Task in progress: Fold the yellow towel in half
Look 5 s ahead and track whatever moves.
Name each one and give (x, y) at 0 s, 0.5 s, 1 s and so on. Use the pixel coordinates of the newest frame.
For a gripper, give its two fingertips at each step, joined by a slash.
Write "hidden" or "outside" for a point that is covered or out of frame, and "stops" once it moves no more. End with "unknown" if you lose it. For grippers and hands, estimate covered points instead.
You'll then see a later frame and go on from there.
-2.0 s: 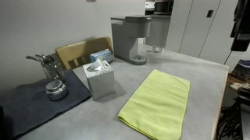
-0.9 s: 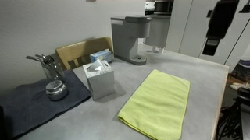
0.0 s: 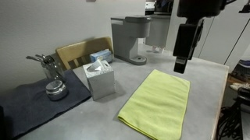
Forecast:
gripper: (185, 58)/(179, 70) (174, 66)/(161, 77) (169, 69)/(156, 81) (166, 74)/(155, 86) (153, 85)/(141, 100) (144, 94)/(132, 112) (143, 101)/(129, 122) (147, 108)/(134, 129) (150, 111)/(138, 132) (149, 109)/(137, 129) (149, 110)/(137, 130)

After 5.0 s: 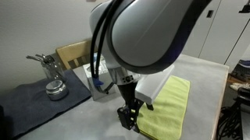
yellow towel: (159, 105) (159, 105) (159, 105) (159, 105) (159, 106) (159, 106) (159, 106) (160, 105) (161, 104) (163, 102) (163, 100)
gripper: (149, 110)/(137, 130) (149, 113)/(137, 134) (146, 115)/(134, 135) (144, 118)/(135, 133) (142, 122)/(137, 130) (140, 126)/(139, 127) (139, 125)/(139, 126) (140, 125)/(140, 126) (146, 117)/(145, 118) (150, 109)/(149, 110) (152, 103)/(151, 103)

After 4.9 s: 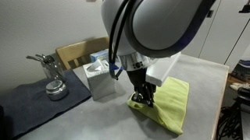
yellow towel: (163, 101) (164, 99) (164, 97) (164, 96) (166, 96) (167, 96) (167, 96) (168, 94) (168, 90) (169, 88) (169, 88)
gripper: (151, 105)/(150, 106) (154, 96)/(153, 97) (155, 92)/(155, 93) (158, 87)/(158, 88) (163, 83)/(163, 83) (167, 82)/(167, 83) (168, 82)/(167, 82) (168, 79)/(167, 79) (169, 73)/(169, 74) (172, 69)/(171, 69) (172, 68)/(172, 69)

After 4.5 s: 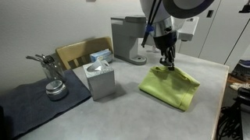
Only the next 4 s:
gripper: (171, 69)/(171, 69) (173, 68)/(172, 69) (169, 73)/(169, 74) (169, 75)/(169, 75) (171, 71)/(171, 72) (171, 69)/(170, 74) (167, 70)/(167, 81) (171, 73)/(172, 87) (184, 71)/(181, 87)

